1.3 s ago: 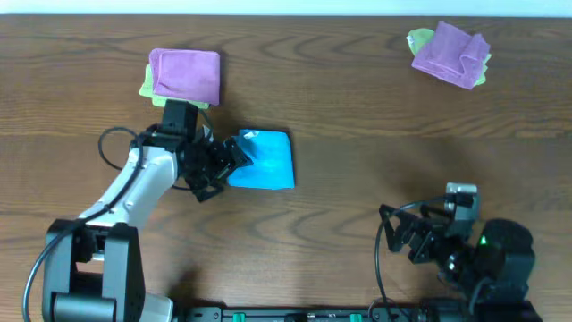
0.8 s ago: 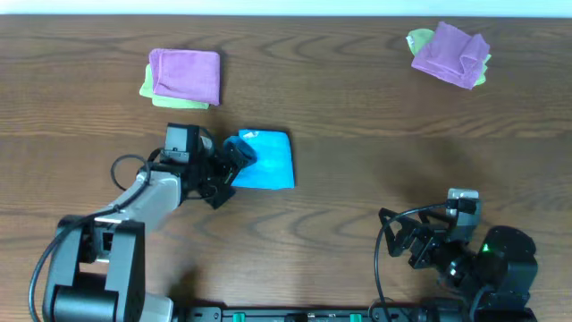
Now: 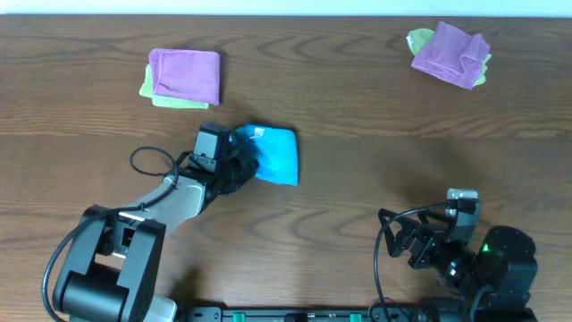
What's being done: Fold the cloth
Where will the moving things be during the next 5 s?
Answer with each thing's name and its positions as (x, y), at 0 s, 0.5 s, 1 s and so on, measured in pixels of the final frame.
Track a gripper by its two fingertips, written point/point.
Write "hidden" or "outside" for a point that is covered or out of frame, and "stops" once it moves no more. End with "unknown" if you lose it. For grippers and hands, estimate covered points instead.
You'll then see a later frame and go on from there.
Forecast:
blue cloth: (267, 155) (266, 99) (229, 52) (215, 56) (200, 61) (191, 63) stops
robot's left gripper: (257, 164)/(257, 164) (264, 103)/(264, 103) (216, 42)/(216, 41) (205, 45)/(205, 45) (187, 70)/(187, 69) (169, 78)/(180, 71) (155, 92)/(185, 73) (138, 79)/(173, 59) (139, 79)/(178, 58) (164, 127)/(208, 114) (161, 169)/(205, 163)

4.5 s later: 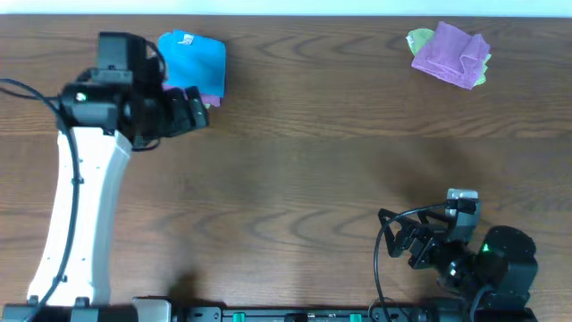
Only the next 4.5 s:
robot's left gripper: (164, 127)/(208, 114) (161, 169)/(205, 163) (145, 214)/(189, 208) (143, 228)/(187, 225) stops
robot's right gripper: (381, 211)/(417, 212) (381, 212)/(416, 212) (381, 212)/(416, 212) (381, 212)/(416, 212) (381, 212)/(416, 212) (381, 212)/(416, 212) (399, 199)/(446, 198) (400, 213)/(447, 211) (398, 217)/(445, 215) (398, 217)/(445, 215)

